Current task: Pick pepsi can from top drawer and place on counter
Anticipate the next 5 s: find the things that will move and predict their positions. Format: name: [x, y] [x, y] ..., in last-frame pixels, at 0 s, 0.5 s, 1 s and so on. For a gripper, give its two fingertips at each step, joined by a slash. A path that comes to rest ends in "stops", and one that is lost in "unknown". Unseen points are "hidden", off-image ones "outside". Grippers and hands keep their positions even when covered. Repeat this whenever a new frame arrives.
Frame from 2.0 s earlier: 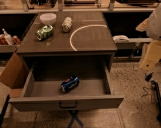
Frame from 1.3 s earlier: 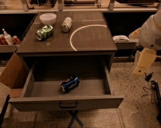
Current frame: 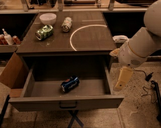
robot gripper with yellow fingers: [110, 54]/[115, 90] [101, 56]/[108, 92] [96, 57]/[104, 92] [92, 58]/[101, 92] [88, 61]/[98, 93] [84, 63]/[95, 93] [82, 63]/[93, 91] [81, 62]/[93, 91] [77, 63]/[91, 90] [73, 64]/[88, 90] [68, 65]/[86, 89]

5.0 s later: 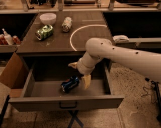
blue Pepsi can: [70, 84] [70, 84] [70, 84] [70, 84] [70, 84] [70, 84] [70, 84] [70, 84] [70, 83] [74, 79] [76, 77]
robot gripper with yellow fingers: [68, 65]/[86, 89] [65, 67]/[82, 90] [63, 69]/[80, 91] [63, 69]/[79, 91] [63, 70]/[78, 91] [66, 74]/[77, 90] [68, 78]/[75, 88] [68, 78]/[76, 88] [69, 76]/[77, 86] [73, 72]/[82, 83] [75, 70]/[84, 81]

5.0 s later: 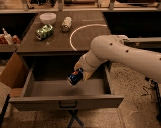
blue Pepsi can: [76, 77] [80, 71] [85, 60] [85, 58] [87, 51] [87, 43] [86, 34] [84, 32] [82, 31] [81, 30] [81, 33]
robot gripper with yellow fingers: [75, 70]/[84, 81] [79, 64]/[87, 76] [84, 54]/[92, 66] [84, 51]/[92, 64] [86, 44]/[93, 57] [86, 36]/[92, 49] [87, 28]/[92, 40] [84, 26]/[89, 38] [83, 25]/[87, 36] [81, 24]/[85, 35] [81, 17]/[88, 40]

